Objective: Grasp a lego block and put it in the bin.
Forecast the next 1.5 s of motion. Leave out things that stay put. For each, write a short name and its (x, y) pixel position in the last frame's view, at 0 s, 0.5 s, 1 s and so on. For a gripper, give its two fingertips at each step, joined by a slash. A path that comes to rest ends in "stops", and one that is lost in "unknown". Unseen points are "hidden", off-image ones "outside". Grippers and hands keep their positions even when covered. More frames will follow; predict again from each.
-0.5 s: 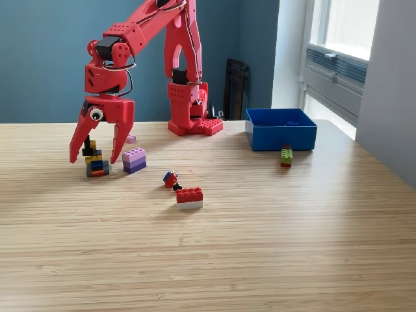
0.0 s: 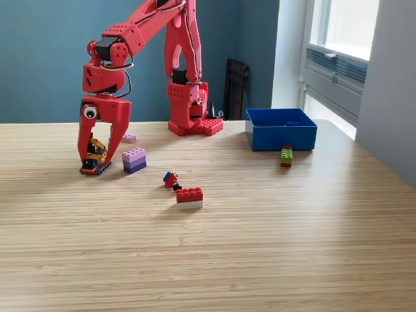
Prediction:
yellow and black lego vehicle: (96, 158) (100, 152) (112, 146) (126, 142)
purple lego block stack: (134, 161) (134, 161) (139, 160) (148, 160)
gripper: (105, 167)/(91, 167) (105, 167)/(98, 166) (109, 154)/(102, 154) unknown

